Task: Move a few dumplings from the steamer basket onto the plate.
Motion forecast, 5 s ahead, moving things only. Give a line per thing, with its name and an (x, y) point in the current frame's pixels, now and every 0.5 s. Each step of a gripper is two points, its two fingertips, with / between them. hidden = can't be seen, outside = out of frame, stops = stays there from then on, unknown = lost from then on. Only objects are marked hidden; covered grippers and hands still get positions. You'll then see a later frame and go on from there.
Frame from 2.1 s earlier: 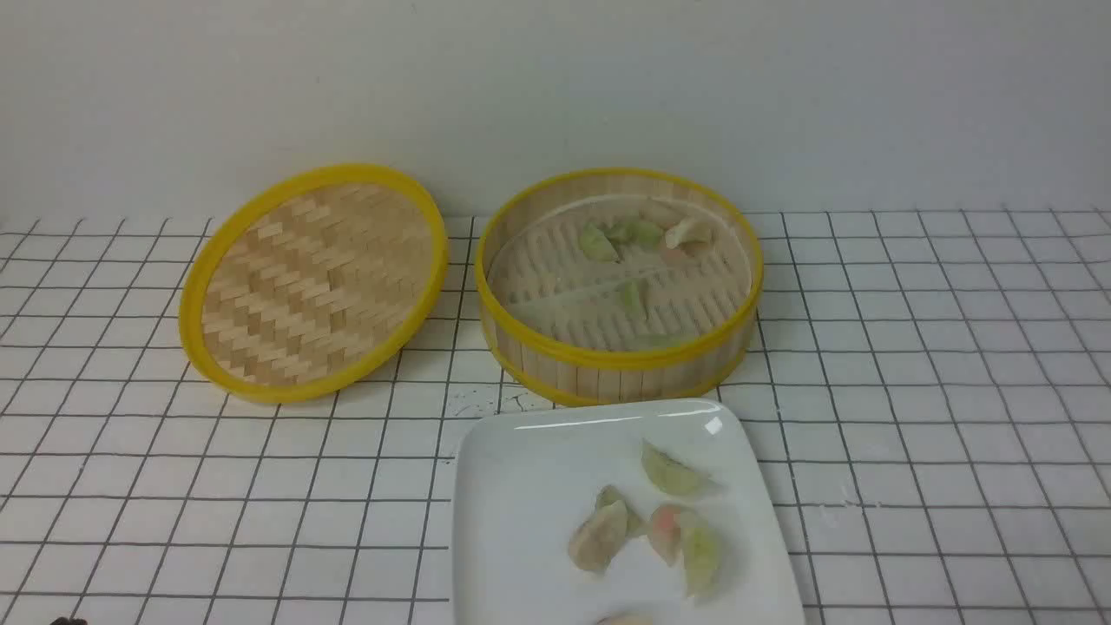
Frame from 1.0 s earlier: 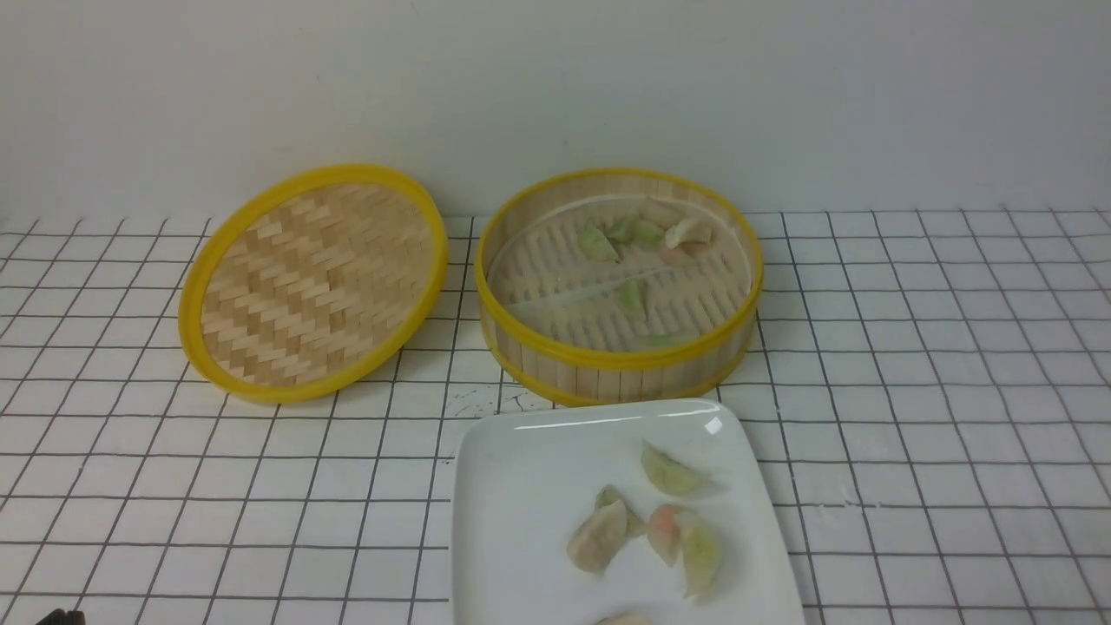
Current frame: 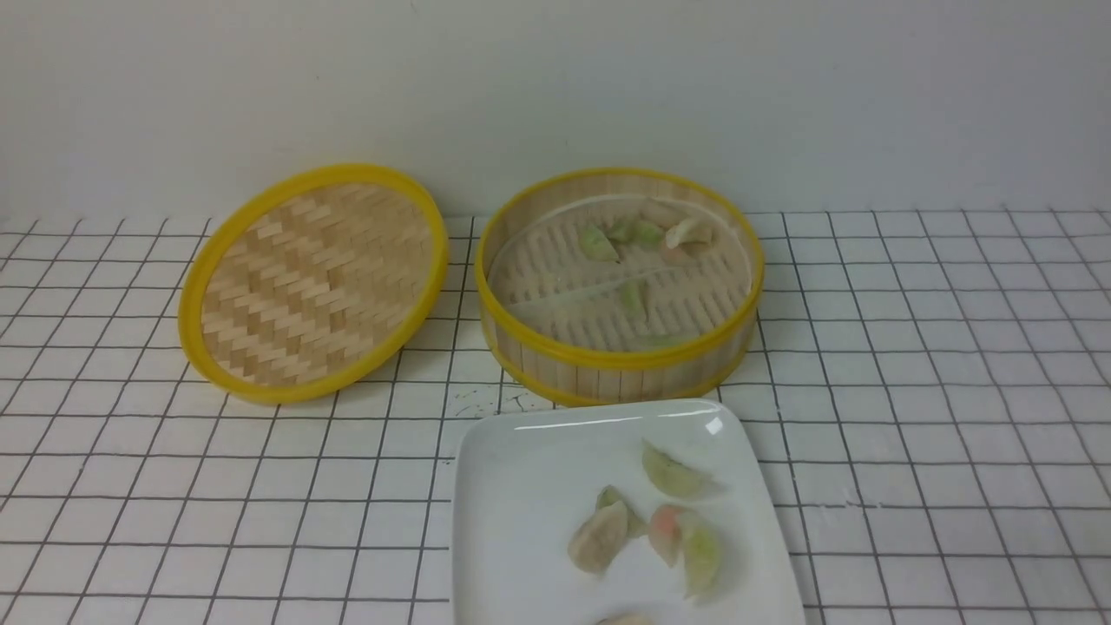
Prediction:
robot's left gripper: outside (161, 325)/(161, 325) (494, 350)/(494, 350) (610, 255)/(626, 262) (617, 285)/(667, 305) (602, 286)/(650, 309) (604, 299)/(624, 308) (635, 265)/(657, 273) (616, 313)/(640, 320) (618, 343)/(646, 349) (656, 361)/(685, 366)
robot's right gripper: outside outside outside (1068, 402)/(1068, 402) (1065, 408)/(1065, 408) (1064, 407)/(1064, 407) (1064, 407)/(1064, 407) (1064, 412)/(1064, 412) stops

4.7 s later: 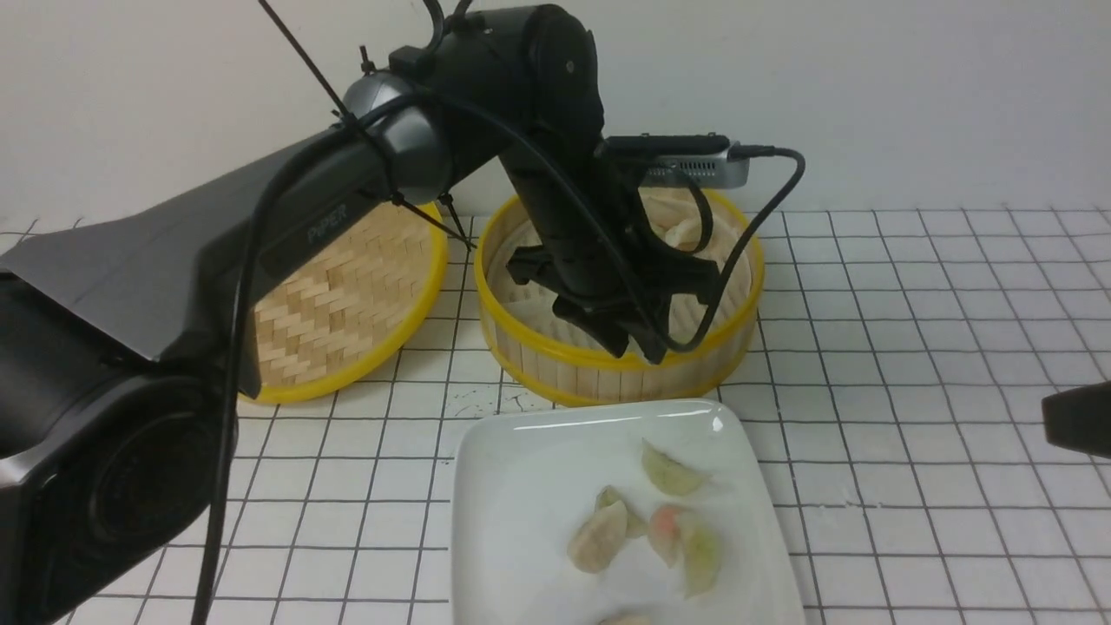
white dumpling: (689, 233) hidden (689, 233) (689, 233) (689, 233) (689, 233) (689, 233) (684, 187) (734, 334) (684, 439) (642, 515)
robot's left gripper: (630, 347)/(658, 351) (682, 382)/(712, 389) (617, 441)/(650, 456) (605, 379)/(632, 391) (353, 361)/(353, 361) (181, 422)/(181, 422) (114, 386)/(114, 386) (110, 383)/(110, 383) (110, 383)/(110, 383) (122, 365)/(122, 365) (110, 382)/(110, 382)
robot's right gripper: (1062, 421)/(1063, 421) (1058, 414)/(1058, 414) (1057, 414)/(1057, 413) (1057, 360)/(1058, 360) (800, 148)/(801, 148) (666, 205)/(699, 196) (642, 254)/(688, 238) (639, 209)/(679, 201) (679, 300)/(729, 290) (624, 459)/(678, 442) (629, 271)/(703, 247)

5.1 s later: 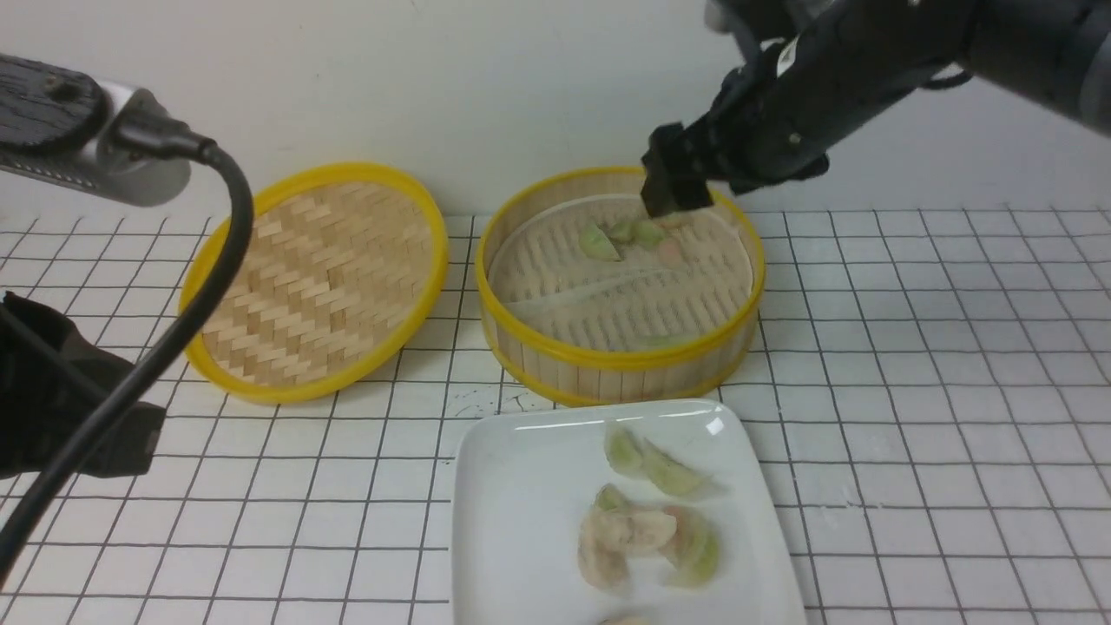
pink dumpling: (670, 252) (674, 227) (677, 203) hidden hidden (557, 484) stops
robot's left gripper: (110, 382)/(110, 382) (129, 399)/(129, 399) (139, 409)/(139, 409) (140, 410)/(140, 410) (143, 412)/(143, 412) (144, 413)/(144, 413) (182, 358)/(182, 358) (266, 274)/(266, 274) (258, 295)/(258, 295) outside outside
robot's right gripper: (655, 202)/(727, 184) (637, 230)/(689, 211) (660, 256)/(680, 249) (590, 199)/(615, 193) (576, 465)/(601, 451) (590, 421)/(639, 393) (866, 136)/(868, 135) outside outside outside outside

